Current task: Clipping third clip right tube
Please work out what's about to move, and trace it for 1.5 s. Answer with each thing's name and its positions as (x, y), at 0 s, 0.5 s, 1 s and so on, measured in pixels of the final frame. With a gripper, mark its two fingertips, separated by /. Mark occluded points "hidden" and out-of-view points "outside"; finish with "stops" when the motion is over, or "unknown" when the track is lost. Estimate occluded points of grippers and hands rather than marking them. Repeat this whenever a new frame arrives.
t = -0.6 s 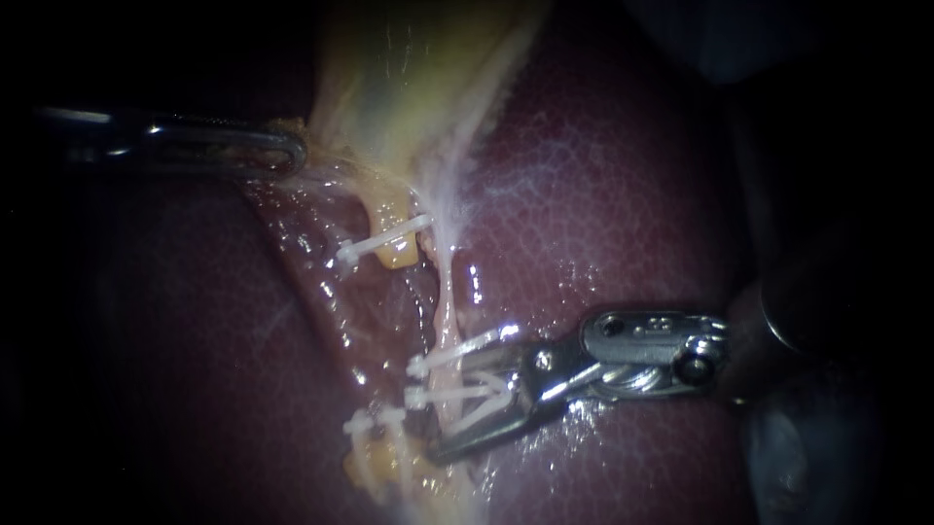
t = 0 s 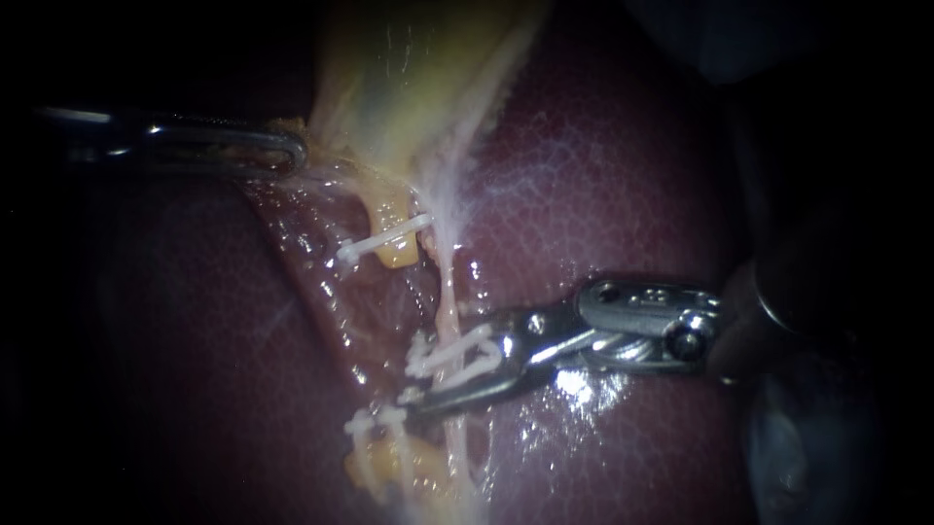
white surgical clip: (452, 363) (444, 287) (439, 280) (435, 273)
right gripper: (404, 411)/(416, 344) (395, 330)/(404, 265) (385, 314)/(392, 270) (375, 298)/(379, 274)

